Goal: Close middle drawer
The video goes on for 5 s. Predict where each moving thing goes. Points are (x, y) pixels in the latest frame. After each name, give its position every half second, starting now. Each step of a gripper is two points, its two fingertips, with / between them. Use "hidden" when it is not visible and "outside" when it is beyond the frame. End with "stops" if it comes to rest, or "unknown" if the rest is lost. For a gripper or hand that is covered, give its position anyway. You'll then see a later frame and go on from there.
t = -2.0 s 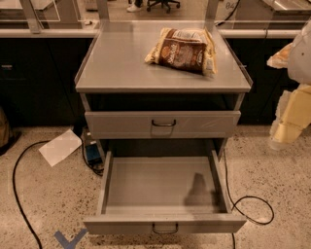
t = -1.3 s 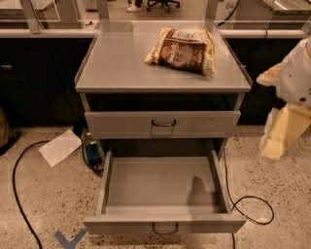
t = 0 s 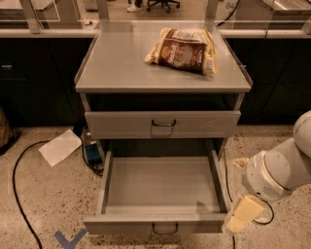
gray drawer with metal handle: (162, 188) (162, 188) (162, 188) (162, 188) (162, 188) (162, 188) (162, 188) (162, 188) (162, 188) (162, 184) (162, 173)
robot gripper: (233, 161)/(227, 232) (223, 169)/(218, 238) (202, 184)/(199, 245) (189, 196)/(186, 247) (187, 204)/(185, 247) (184, 215)/(182, 247) (177, 233)/(175, 247) (177, 231)/(175, 247) (175, 227)/(172, 247) (174, 219)/(171, 247) (176, 206)/(173, 247)

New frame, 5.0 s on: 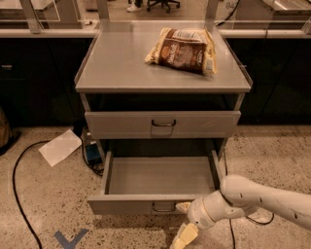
gray drawer with metal handle: (162, 173) (162, 173) (162, 168) (161, 164) (161, 164) (161, 160) (161, 152) (161, 152) (161, 149) (160, 146) (160, 146)
robot gripper: (176, 206)/(173, 247) (175, 203)/(172, 245) (176, 197)/(172, 237) (177, 192)/(172, 230) (176, 190)/(172, 228) (178, 185)/(174, 218) (183, 177)/(176, 209) (179, 177)/(171, 209) (181, 171)/(171, 201) (184, 168)/(172, 195) (182, 169)/(171, 196)

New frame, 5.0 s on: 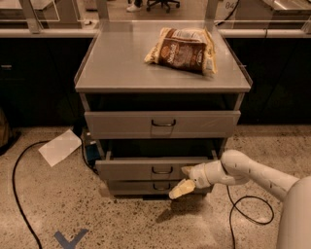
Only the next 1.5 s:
gray drawer with metal handle: (160, 146) (160, 142) (160, 138) (160, 138)
robot gripper: (182, 169)/(171, 196) (182, 162)/(170, 187) (185, 155)/(171, 179) (183, 155)/(169, 180)

